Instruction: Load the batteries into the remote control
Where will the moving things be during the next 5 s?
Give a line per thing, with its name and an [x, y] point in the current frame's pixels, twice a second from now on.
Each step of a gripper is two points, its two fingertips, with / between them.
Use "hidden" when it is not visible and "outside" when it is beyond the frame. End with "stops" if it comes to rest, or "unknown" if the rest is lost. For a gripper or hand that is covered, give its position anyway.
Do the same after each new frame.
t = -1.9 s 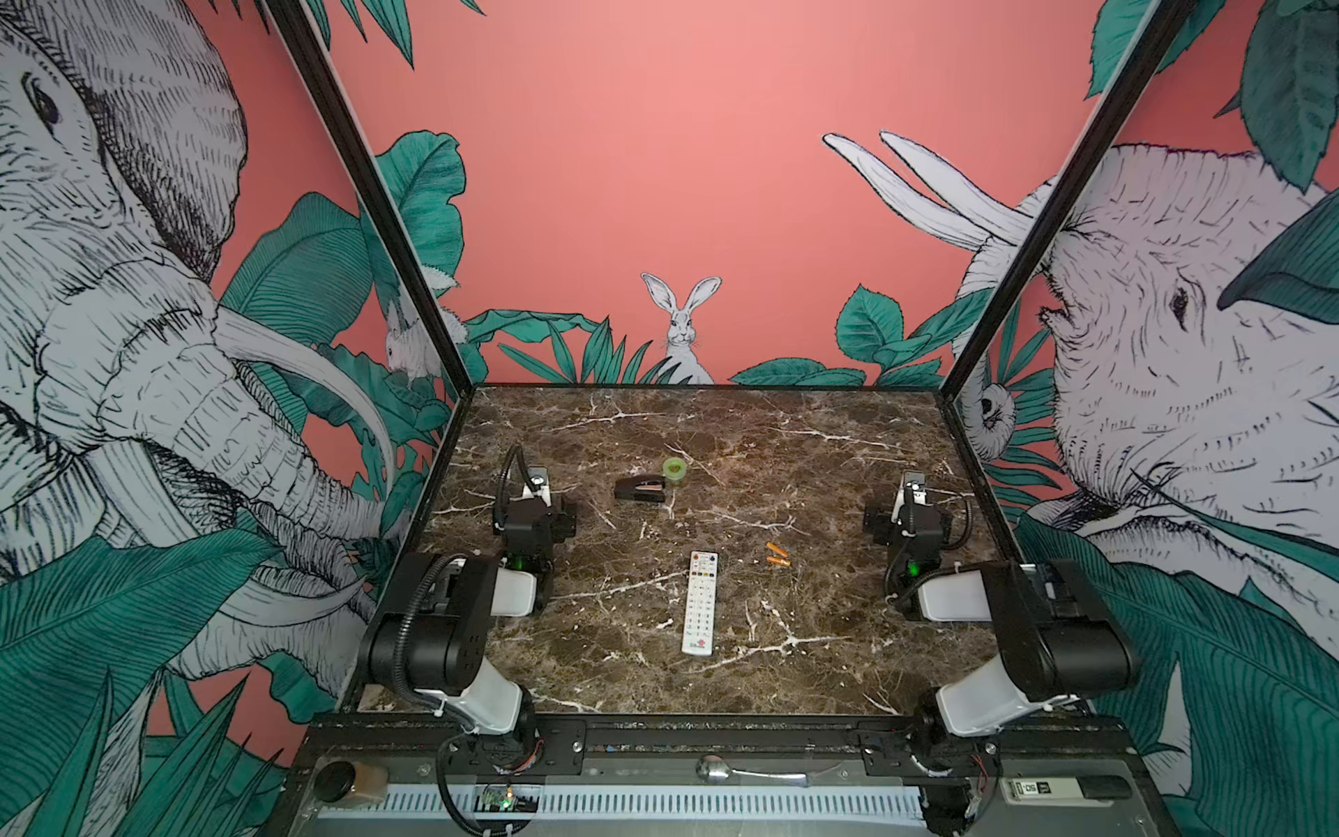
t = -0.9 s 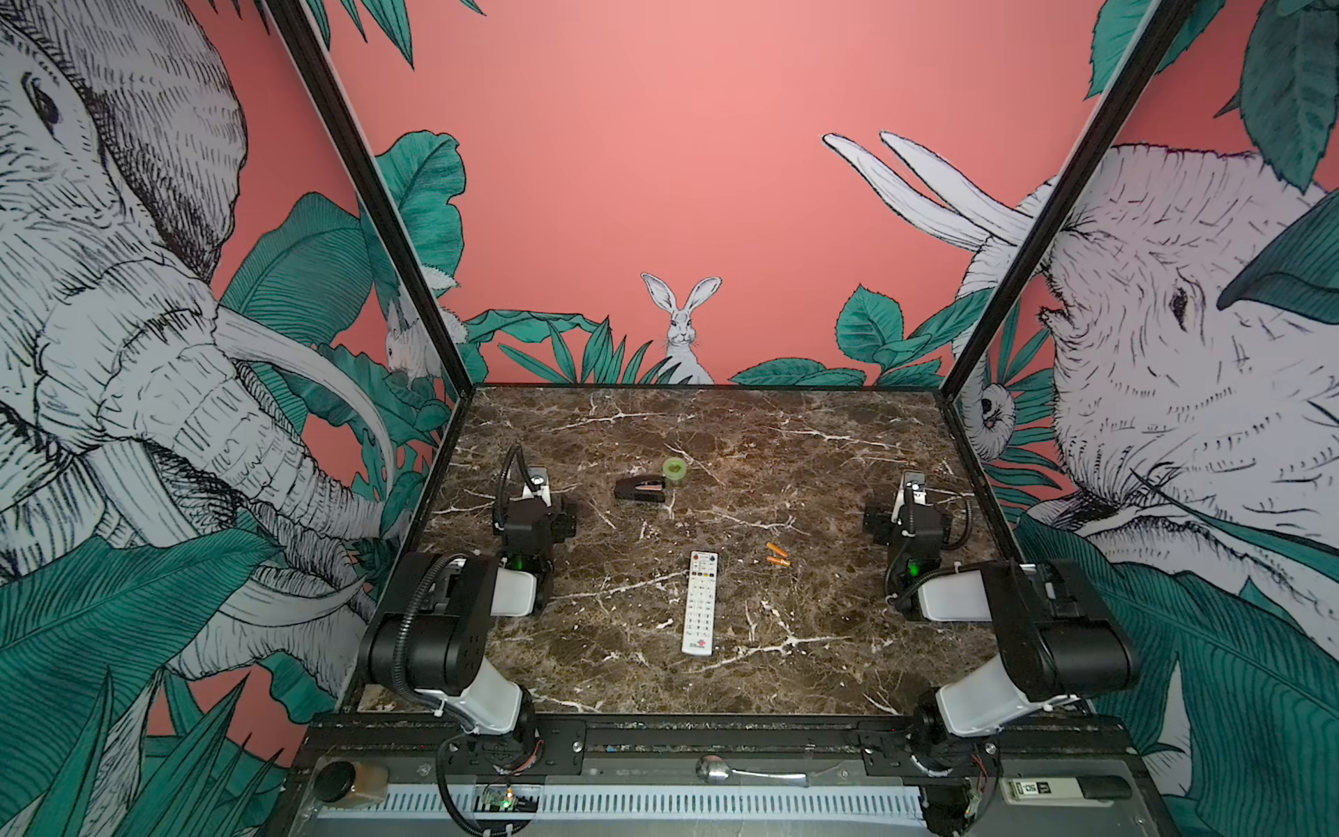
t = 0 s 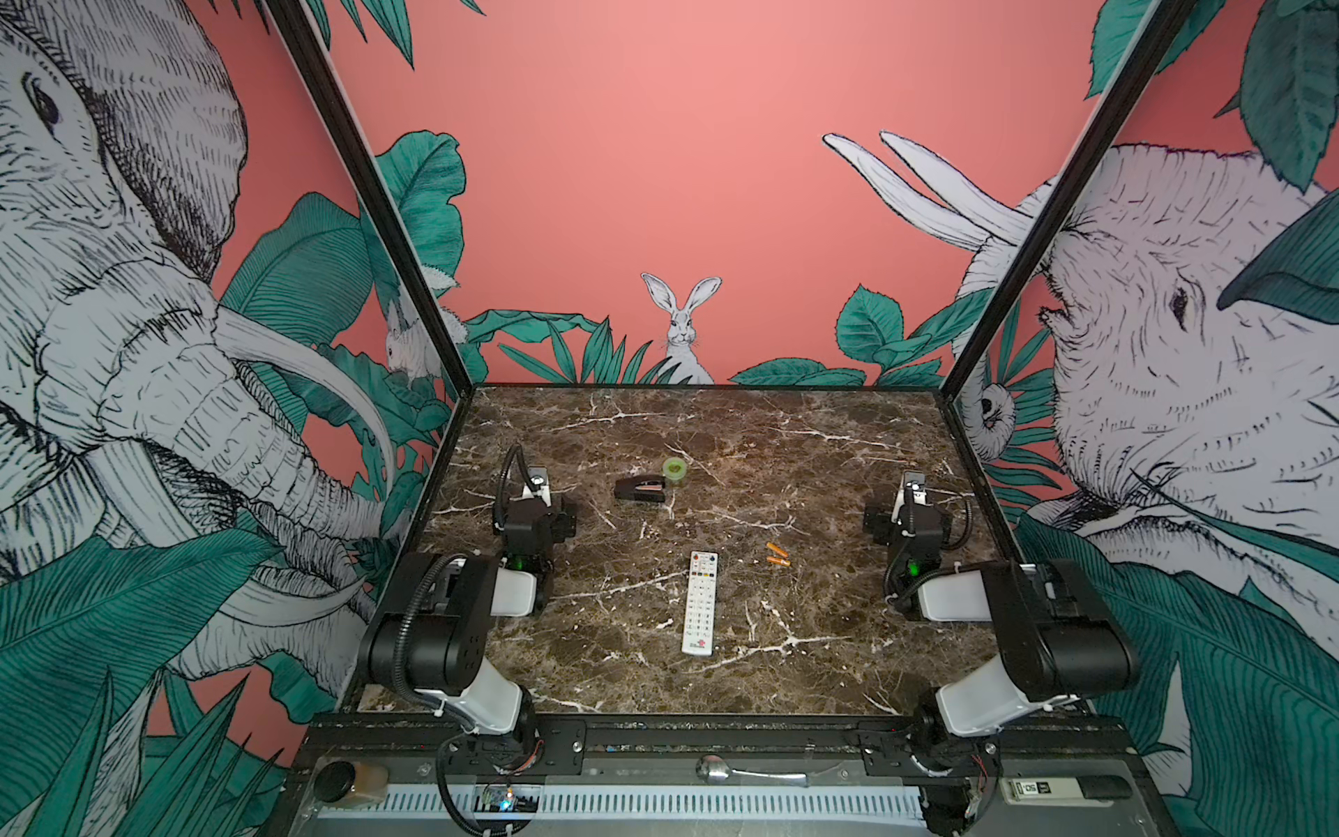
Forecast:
robot's left gripper: [509, 497]/[561, 497] [506, 481]/[559, 480] [548, 462]/[602, 463] [612, 516]/[663, 517] [655, 556]/[706, 568] [669, 567]/[717, 579] [677, 572]/[723, 582] [686, 575]/[729, 585] [688, 575]/[726, 583] stops
robot's right gripper: [880, 498]/[933, 507] [889, 493]/[946, 505] [876, 483]/[930, 497] [808, 515]/[858, 515] [796, 543]/[845, 537] [799, 545]/[848, 538] [799, 545]/[848, 537] [798, 547]/[847, 540] [798, 544]/[847, 537] [804, 542]/[854, 534] [807, 543]/[858, 535]

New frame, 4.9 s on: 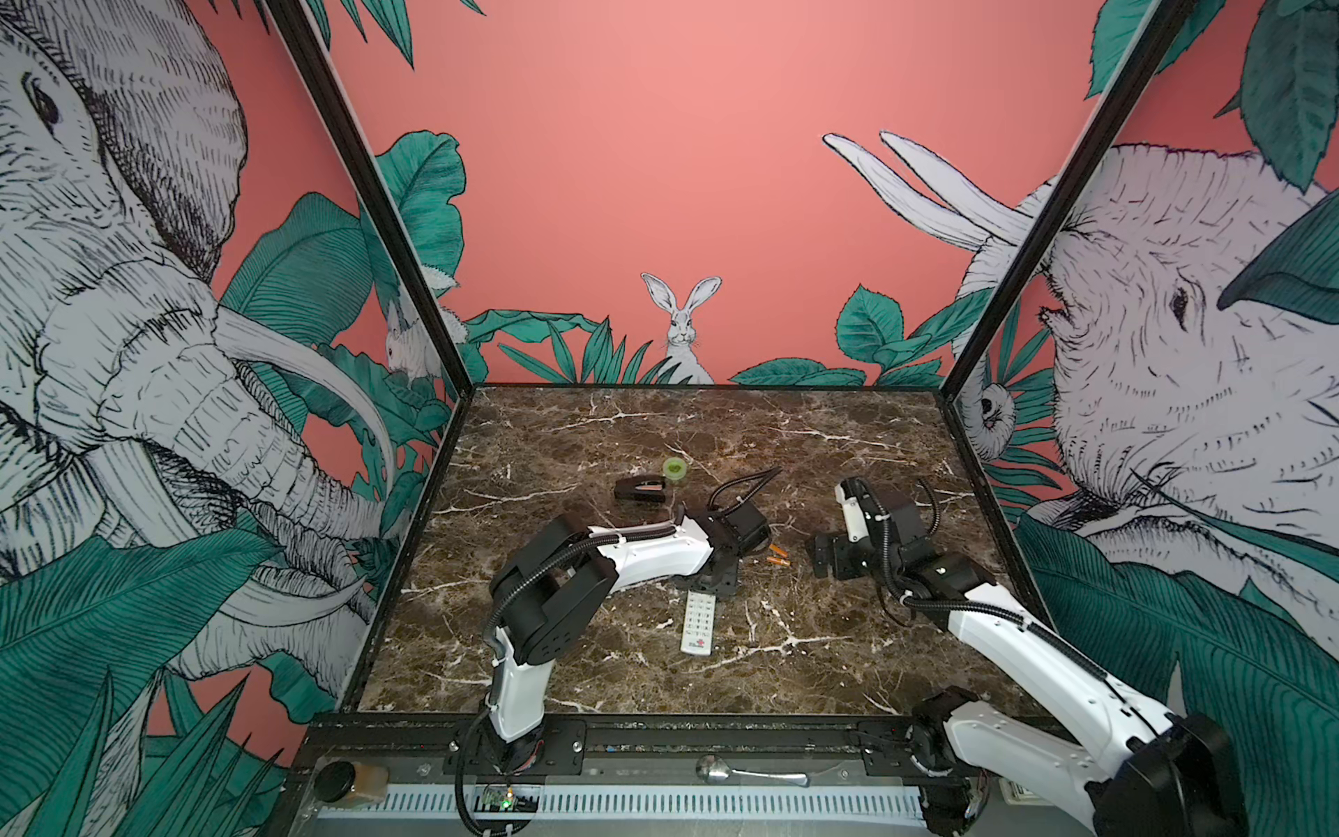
white remote control: [701, 603] [693, 599] [687, 564] [699, 533] [714, 517] [725, 512] [729, 510] [731, 509] [732, 508] [736, 502] [754, 493]
robot's left gripper: [691, 579]/[717, 584] [686, 576]/[712, 579] [677, 538]/[702, 539] [686, 501]/[707, 501] [711, 489]/[728, 493] [723, 482]/[737, 487] [729, 477]/[739, 483] [731, 474]/[740, 481] [733, 474]/[741, 483] [714, 471]/[738, 485] [705, 457]/[740, 473]
robot's right gripper: [808, 544]/[858, 536] [802, 538]/[851, 532] [776, 538]/[815, 529] [759, 537]/[781, 517] [746, 532]/[755, 509] [729, 549]/[736, 521] [721, 559]/[723, 530] [715, 560]/[714, 535] [716, 554]/[715, 537] [715, 549]/[721, 532] [734, 528]/[751, 515]

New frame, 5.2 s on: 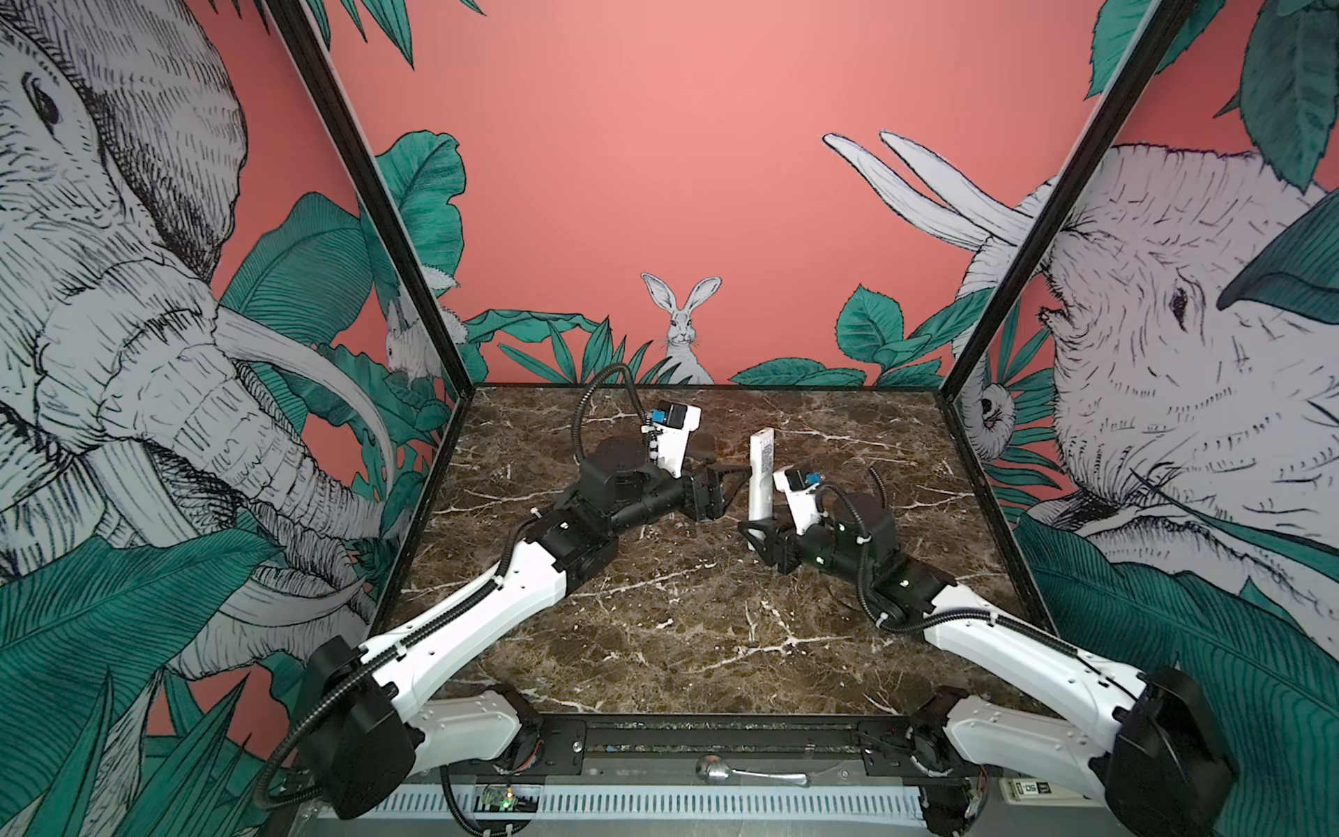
white remote control: [761, 490] [758, 491] [754, 495] [750, 498] [749, 498] [747, 499] [743, 501] [726, 503] [710, 521] [704, 547] [705, 552]
white battery cover: [757, 523] [756, 525] [752, 527] [749, 529] [749, 529] [747, 530] [743, 533] [727, 537] [710, 557] [701, 582] [700, 590]
robot's left gripper: [715, 455]/[749, 470] [732, 454]/[761, 464] [737, 456]/[763, 463] [741, 462]/[763, 467] [745, 462]/[760, 465] [751, 464]/[760, 466] [749, 463]/[758, 465] [726, 471]/[734, 472] [716, 489]/[723, 492] [713, 510]/[719, 512] [714, 516]/[720, 517]
robot's right gripper: [739, 526]/[758, 514] [738, 526]/[759, 517] [735, 530]/[755, 520] [732, 533]/[753, 523] [730, 532]/[751, 523] [730, 533]/[751, 524] [727, 533]/[750, 522] [719, 537]/[752, 515] [734, 575]/[755, 531] [721, 609]/[733, 549] [702, 612]/[712, 551]

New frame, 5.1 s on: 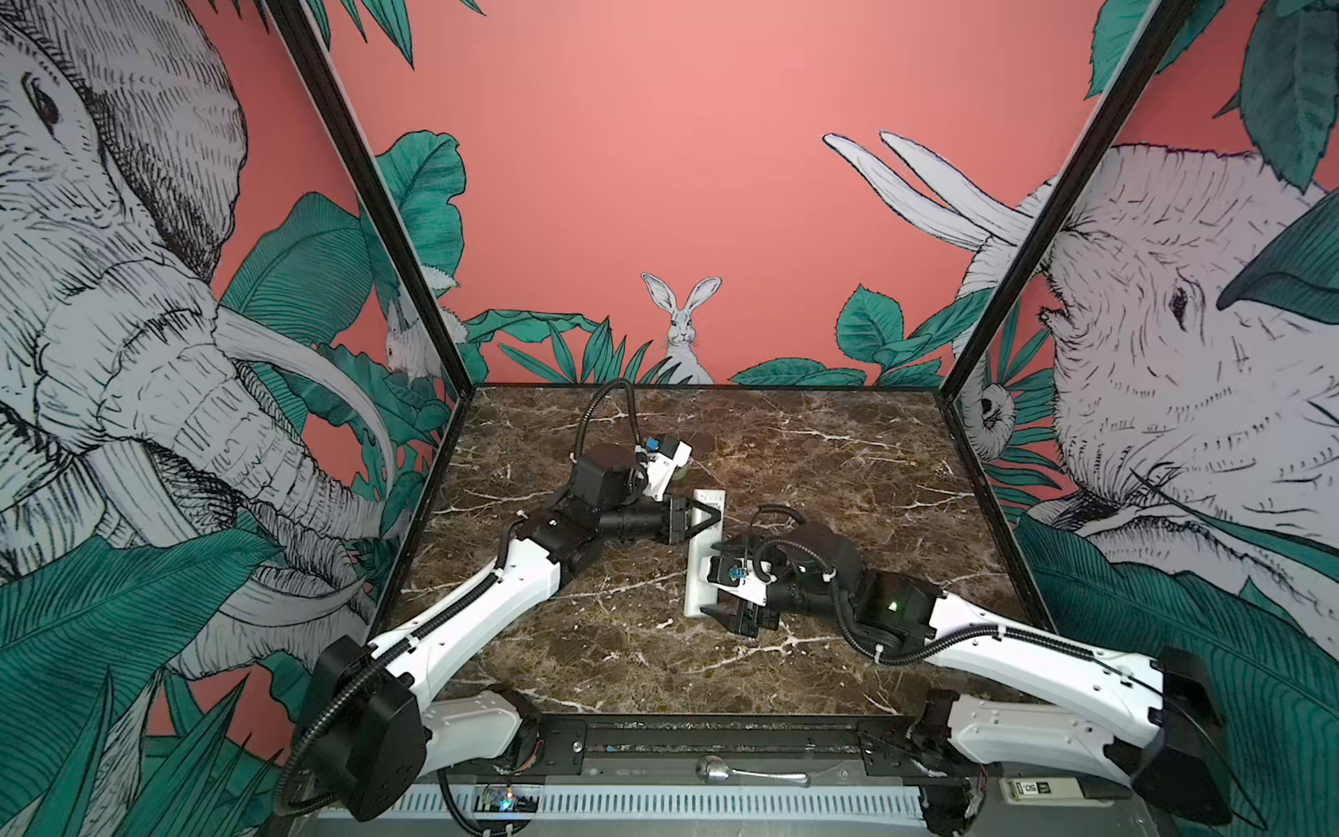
white remote control: [705, 552] [707, 548] [707, 546] [706, 547] [703, 551] [703, 555] [701, 558] [699, 555] [696, 547] [692, 539] [688, 531]
robot's left gripper: [714, 517]/[720, 518] [714, 512]/[720, 513] [713, 508]/[718, 508] [711, 509]/[716, 509] [710, 513]/[715, 513] [709, 517]/[714, 517] [707, 519]/[713, 519] [706, 518]/[712, 518] [706, 512]/[711, 512] [705, 508]/[710, 507] [689, 494]/[695, 493]
robot's right gripper: [702, 611]/[712, 552] [701, 609]/[710, 553] [700, 613]/[709, 557] [699, 614]/[707, 559] [699, 610]/[705, 565] [700, 606]/[704, 571] [700, 604]/[704, 574] [700, 605]/[705, 571] [699, 614]/[707, 561] [699, 609]/[714, 549] [701, 569]/[740, 520]

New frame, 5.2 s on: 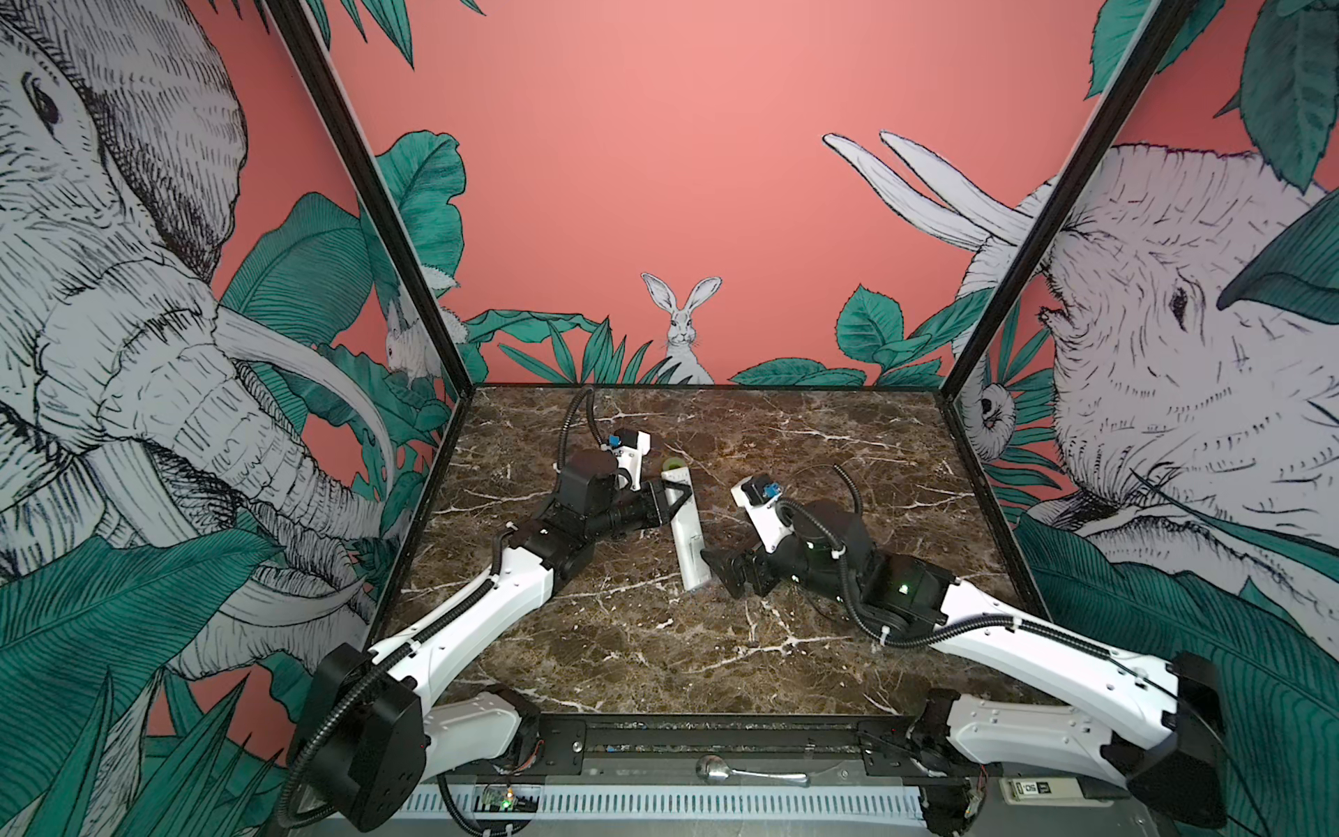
robot's right gripper: [702, 552]/[745, 517] [692, 561]/[731, 537] [687, 557]/[718, 540] [688, 555]/[711, 542] [689, 553]/[706, 544] [690, 553]/[703, 546] [691, 553]/[702, 547] [691, 553]/[701, 547] [691, 552]/[701, 547] [691, 552]/[701, 547] [691, 542]/[700, 536]

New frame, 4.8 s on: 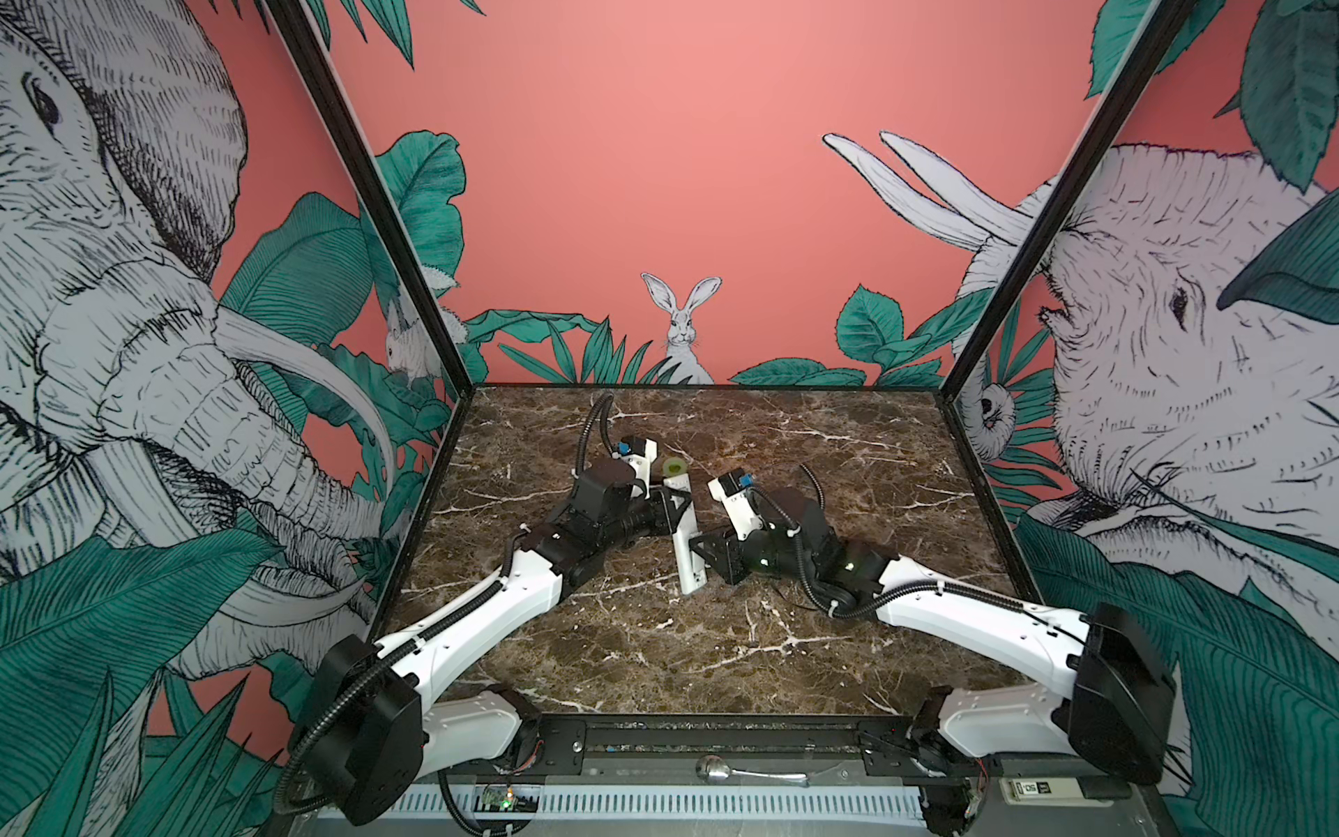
white remote control: [686, 534] [678, 541] [667, 545] [659, 548] [656, 549] [653, 550] [650, 551] stops
white battery cover: [701, 555] [715, 560] [721, 567] stops
robot's left gripper: [684, 499]/[691, 498] [676, 506]/[684, 505] [663, 509]/[671, 508] [656, 514]/[663, 513] [655, 517]/[662, 517] [648, 515]/[655, 515] stops
robot's right gripper: [690, 543]/[699, 538] [703, 546]/[713, 540] [717, 552]/[727, 546] [716, 561]/[726, 556] [714, 564]/[724, 560] [713, 564]/[724, 561] [713, 564]/[725, 561] [711, 565]/[728, 560] [719, 562]/[740, 555] [747, 556]/[775, 539] [766, 563]/[785, 545]

